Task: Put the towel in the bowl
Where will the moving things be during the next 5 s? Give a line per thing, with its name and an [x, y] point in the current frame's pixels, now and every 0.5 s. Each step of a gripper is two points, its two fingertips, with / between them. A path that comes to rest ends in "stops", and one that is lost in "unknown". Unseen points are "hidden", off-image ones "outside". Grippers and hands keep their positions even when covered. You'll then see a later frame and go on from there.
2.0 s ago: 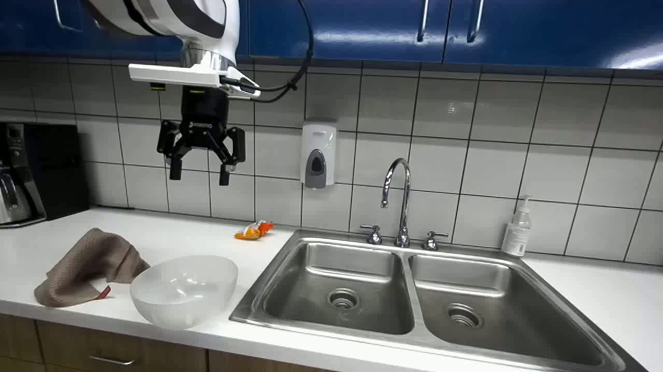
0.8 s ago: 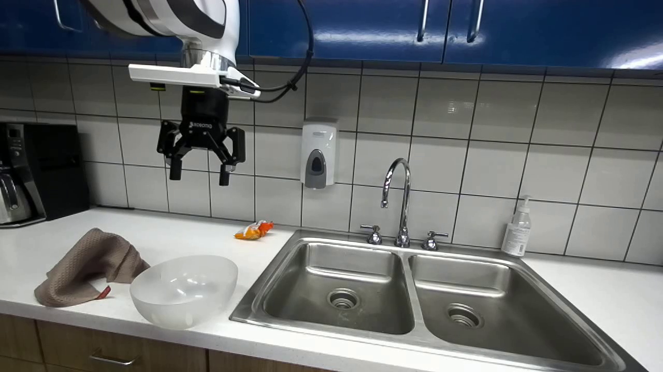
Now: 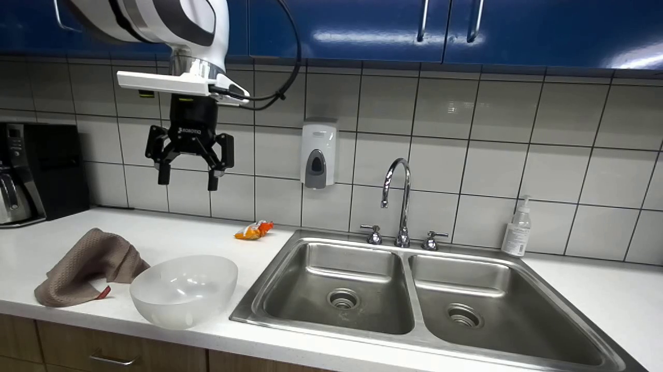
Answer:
gripper: [213, 191]/[167, 185] [188, 201]/[143, 195] [161, 207]/[116, 204] [107, 213]/[58, 208] [71, 218]/[23, 215] [71, 234]/[27, 229] [83, 236]/[45, 232] [93, 245]/[58, 241] [95, 248]/[61, 244] [103, 247]/[70, 243] [102, 247]/[70, 243]

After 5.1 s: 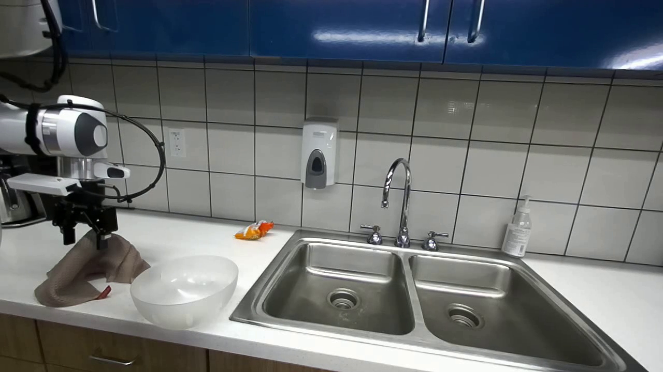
brown towel: [91, 268] [91, 268] [91, 268] [91, 269] [92, 266] [92, 258] [89, 249] [85, 235] [91, 214] [94, 202] [109, 197]
gripper: [103, 248]/[71, 244] [109, 251]/[81, 247] [100, 254]/[90, 252] [90, 254]/[90, 254] [93, 248]/[92, 248] [90, 233]/[89, 233] [78, 220]/[77, 220] [82, 204]/[81, 203] [87, 183]/[86, 183] [91, 169]/[90, 169] [107, 166]/[106, 165]

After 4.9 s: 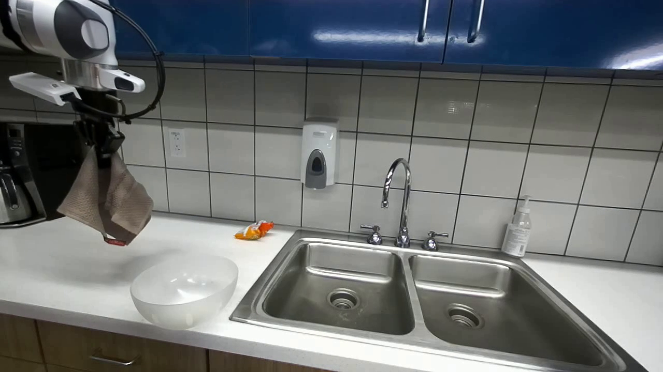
brown towel: [107, 197] [124, 196] [135, 199] [145, 202] [154, 206] [157, 218] [157, 235] [161, 249] [166, 257] [168, 267] [169, 271]
gripper: [105, 166]/[104, 166] [123, 163]/[122, 163] [136, 158]/[135, 157] [145, 161]/[145, 160] [159, 169]/[158, 169] [163, 179]/[162, 179] [164, 197]/[163, 197] [168, 213]/[168, 213] [179, 222]/[178, 222] [183, 228]/[181, 226] [176, 225]/[166, 221]

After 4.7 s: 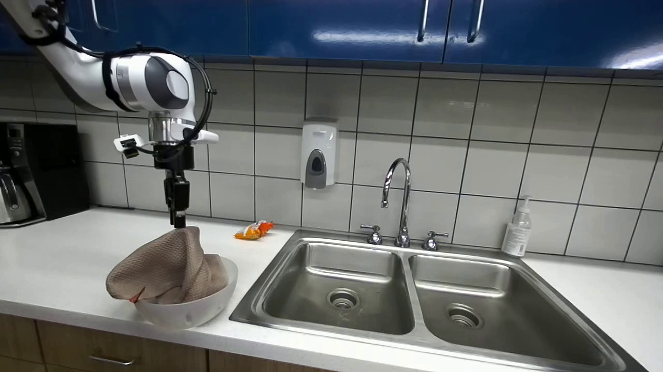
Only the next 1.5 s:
gripper: [181, 227]/[176, 225] [172, 224]/[161, 219] [162, 216]/[148, 212] [136, 211]/[114, 208]

